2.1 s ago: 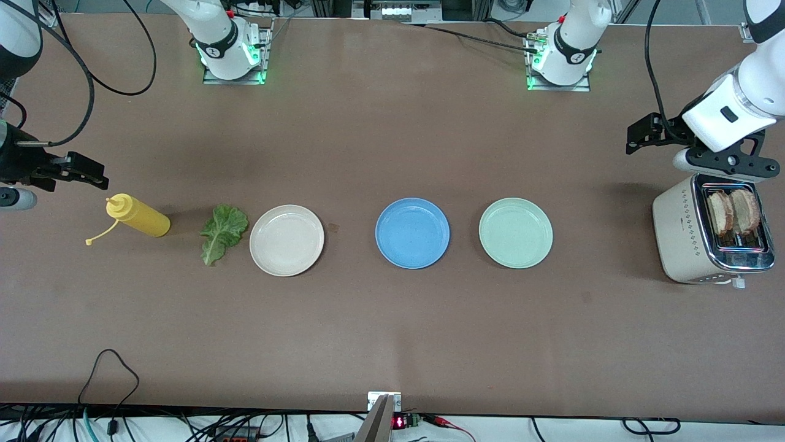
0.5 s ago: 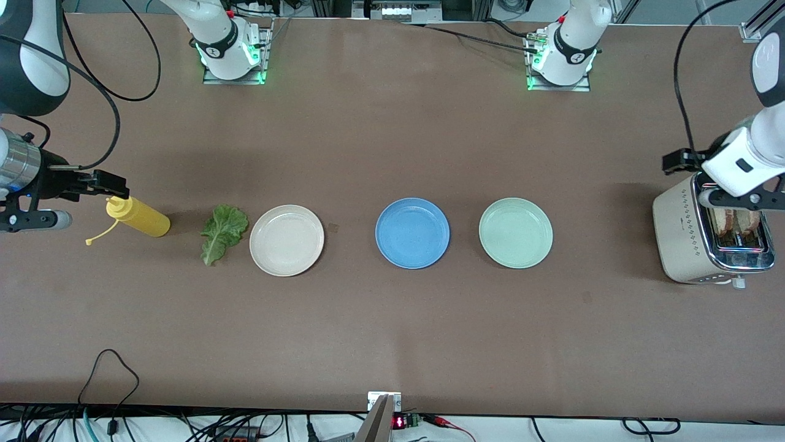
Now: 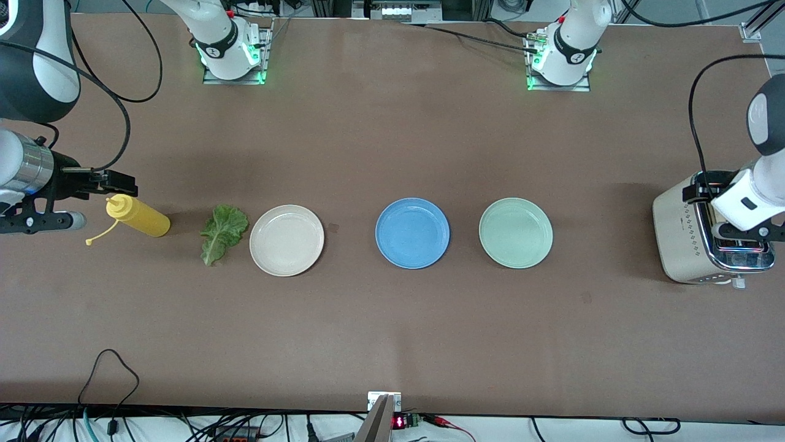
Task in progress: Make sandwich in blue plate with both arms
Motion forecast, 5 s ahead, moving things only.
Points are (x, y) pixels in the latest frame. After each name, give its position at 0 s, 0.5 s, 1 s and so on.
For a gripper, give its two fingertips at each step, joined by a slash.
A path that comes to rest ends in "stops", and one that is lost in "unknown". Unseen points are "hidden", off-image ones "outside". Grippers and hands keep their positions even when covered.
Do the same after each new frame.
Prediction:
slice of bread: (720, 212) (720, 212) (720, 212) (722, 210) (731, 199) (732, 191) (638, 197) (532, 194) (445, 209) (410, 227) (408, 233)
robot's left gripper: (690, 201)/(736, 203) (703, 208)/(735, 211) (707, 208)/(735, 210) (716, 212)/(727, 214) (728, 207)/(732, 207) (747, 181)/(751, 181) (655, 191)/(658, 193) (544, 183)/(546, 184) (454, 212)/(455, 213) (423, 227)/(424, 228) (416, 228)/(417, 229)
robot's right gripper: (88, 195)/(133, 192) (91, 192)/(136, 189) (95, 192)/(139, 189) (95, 192)/(139, 189) (95, 192)/(139, 189) (93, 191)/(137, 188) (103, 205)/(145, 203) (146, 231)/(182, 230) (175, 246)/(207, 247) (197, 247)/(228, 251) (204, 248)/(222, 251)

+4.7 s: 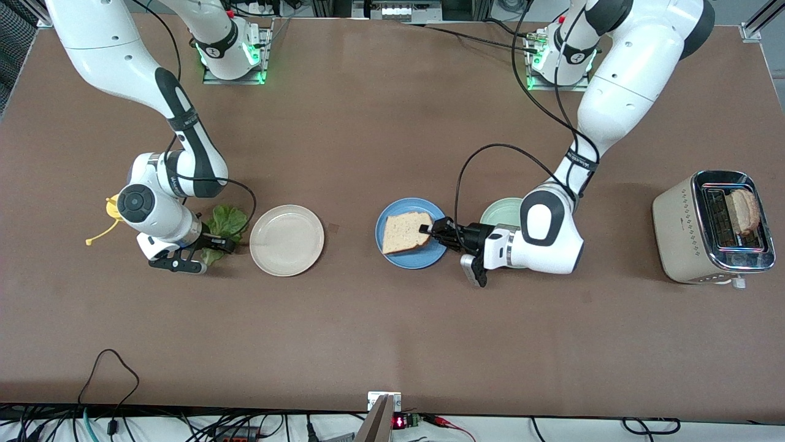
green lettuce leaf: (223, 232) (223, 229) (222, 226) (252, 221) (327, 211) (381, 215) (403, 222) (411, 227) stops
robot's left gripper: (420, 229)/(420, 231) (415, 227)/(416, 229) (425, 223)/(435, 239) (458, 208)/(478, 229) (539, 206)/(570, 231) (596, 190)/(644, 200) (636, 177)/(688, 179) (676, 183)/(723, 181) (707, 179)/(753, 179) (720, 190)/(765, 193) (721, 194)/(766, 197)
robot's right gripper: (199, 247)/(227, 251) (208, 251)/(217, 252) (200, 251)/(201, 251) (227, 239)/(228, 239) (306, 225)/(307, 226) (362, 229)/(363, 230) (378, 232)/(379, 233) (393, 234)/(394, 236) (389, 229)/(397, 246) (343, 230)/(360, 257) (250, 225)/(281, 241)

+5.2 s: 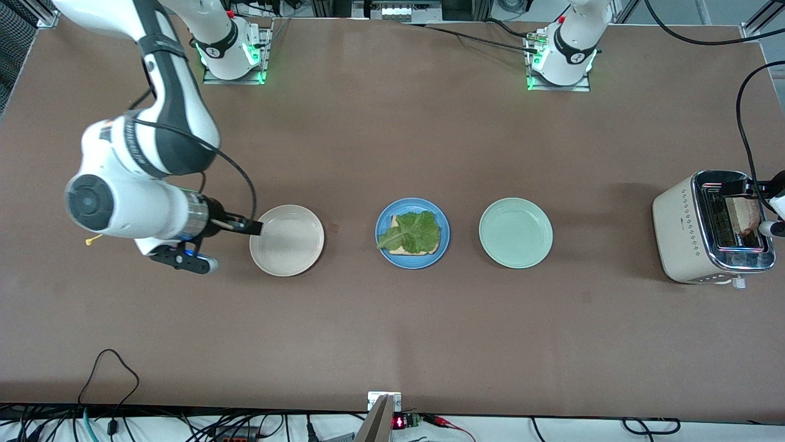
yellow mustard squeeze bottle: (139, 215) (139, 215) (139, 215) (139, 215) (139, 215) (139, 215) (139, 215) (139, 215) (140, 216) (145, 221) (162, 226)
robot's right gripper: (224, 218)/(259, 228) (117, 187)/(154, 182) (57, 148)/(91, 126) (33, 141)/(54, 107) (74, 176)/(86, 143) (104, 209)/(117, 180) (116, 230)/(131, 201) (131, 235)/(144, 205) (146, 238)/(157, 208) (161, 238)/(167, 219) (171, 241)/(174, 221)

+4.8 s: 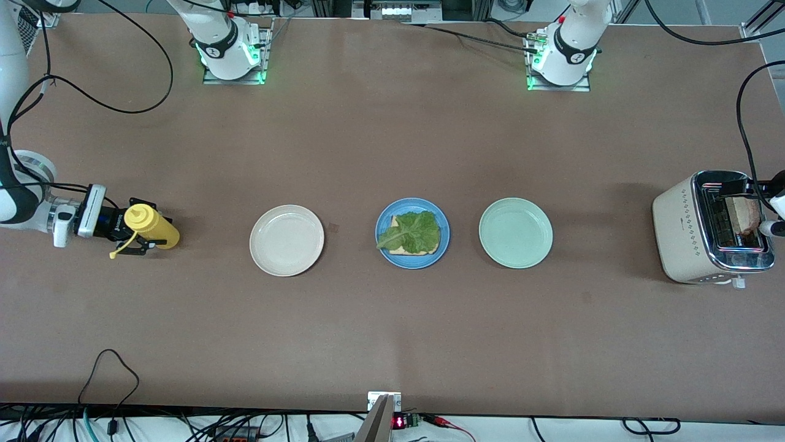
yellow mustard squeeze bottle: (152, 226) (182, 226) (223, 226) (286, 222) (329, 222) (345, 227) (331, 236) (254, 225) (176, 209) (133, 199) (134, 200)
robot's left gripper: (721, 193)/(767, 197) (721, 193)/(767, 197) (721, 193)/(767, 197) (721, 193)/(767, 197) (721, 193)/(767, 197) (721, 193)/(767, 197) (721, 193)/(767, 197) (723, 201)/(768, 204) (728, 206)/(763, 208) (736, 206)/(754, 208) (745, 206)/(749, 206)
robot's right gripper: (168, 242)/(172, 222) (189, 239)/(189, 219) (230, 244)/(230, 222) (279, 241)/(280, 220) (321, 238)/(322, 219) (340, 242)/(340, 224) (322, 255)/(324, 236) (239, 243)/(242, 221) (157, 224)/(160, 202) (153, 211)/(156, 192) (154, 215)/(158, 197)

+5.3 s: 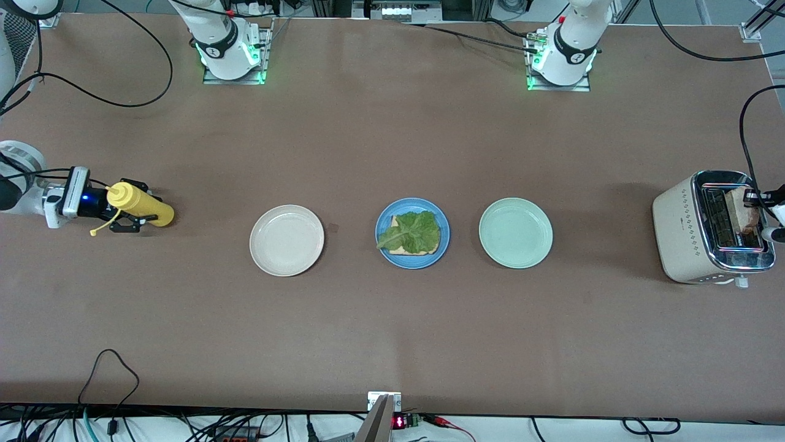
slice of bread: (742, 210) (728, 204) (694, 201) (612, 195) (532, 196) (469, 207) (426, 224) (405, 222) (405, 223) (407, 225) (411, 228)
robot's left gripper: (746, 203)/(750, 204) (743, 190)/(747, 191) (712, 183)/(716, 184) (630, 176)/(633, 178) (545, 180)/(548, 181) (486, 199)/(488, 200) (443, 217)/(445, 217) (419, 214)/(420, 215) (421, 214)/(422, 215) (427, 219)/(432, 225) (476, 209)/(488, 228)
robot's right gripper: (160, 217)/(163, 200) (158, 219)/(161, 200) (150, 224)/(157, 193) (110, 226)/(120, 195) (23, 223)/(42, 187) outside/(16, 168) (37, 191)/(77, 153) (105, 178)/(152, 160) (73, 177)/(120, 171) (36, 153)/(85, 152) (37, 153)/(85, 152)

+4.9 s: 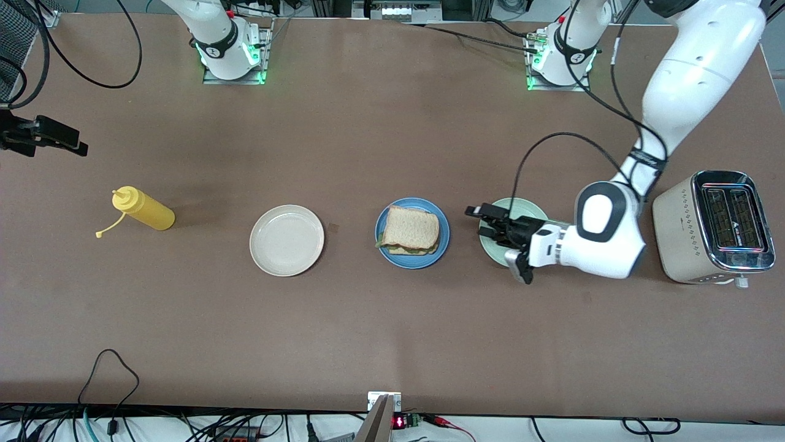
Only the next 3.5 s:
robot's left gripper: (465, 211)/(476, 230) (525, 188)/(546, 210) (583, 157)/(621, 179) (625, 160)/(673, 173) (623, 151)/(672, 160) stops
robot's right gripper: (35, 152)/(84, 152) (45, 155)/(94, 153) (46, 155)/(94, 154) (57, 159)/(106, 158) (83, 174)/(130, 174) stops

